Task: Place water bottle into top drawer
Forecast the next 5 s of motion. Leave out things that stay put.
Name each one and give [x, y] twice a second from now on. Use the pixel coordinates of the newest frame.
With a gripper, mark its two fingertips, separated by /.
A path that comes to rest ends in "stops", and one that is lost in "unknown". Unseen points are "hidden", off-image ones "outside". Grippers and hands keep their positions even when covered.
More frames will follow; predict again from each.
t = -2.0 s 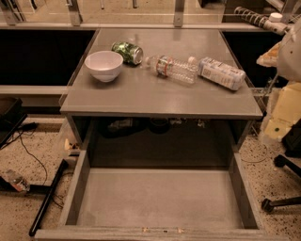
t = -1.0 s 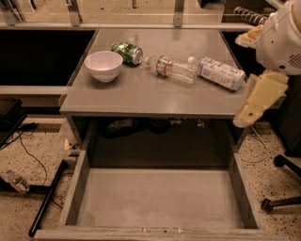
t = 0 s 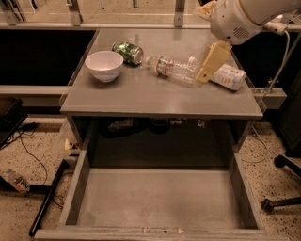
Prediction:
clear water bottle with red-striped label: [172, 69] [172, 69] [172, 69] [172, 69] [172, 69] [172, 69] [172, 69] [171, 69] [169, 69] [167, 67] [169, 62]
robot gripper: [196, 12]/[197, 85] [194, 13]/[194, 84] [191, 16]/[189, 80] [190, 29]/[186, 84] [189, 39]/[184, 88] [187, 46]/[181, 91] [184, 53]/[178, 91] [180, 60]/[175, 83] [179, 61]/[176, 80] [178, 58]/[175, 77] [181, 53]/[179, 74]

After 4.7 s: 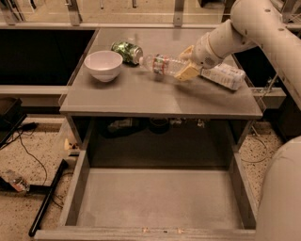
clear water bottle with red-striped label: [167, 66] [170, 60] [183, 65] [201, 74] [205, 92] [203, 115] [200, 138] [194, 147] [186, 157] [175, 171] [170, 177]
robot gripper: [179, 56]/[176, 77] [182, 51]/[180, 73] [195, 55]/[193, 79] [213, 64]/[211, 90] [217, 83]/[215, 110] [214, 106]/[212, 133] [211, 130]/[210, 156] [205, 140]/[203, 165] [197, 149]/[195, 173] [185, 162]/[184, 186] [180, 167]/[179, 191]

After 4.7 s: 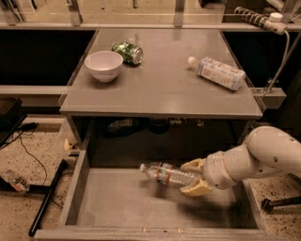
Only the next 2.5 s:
clear water bottle with red-striped label: [171, 176] [170, 177] [168, 179] [167, 180] [166, 183] [166, 186]
robot gripper: [181, 167]/[181, 190] [179, 168]/[179, 191] [178, 169]/[177, 193] [177, 170]/[176, 194] [178, 167]/[178, 204] [180, 164]/[181, 213]

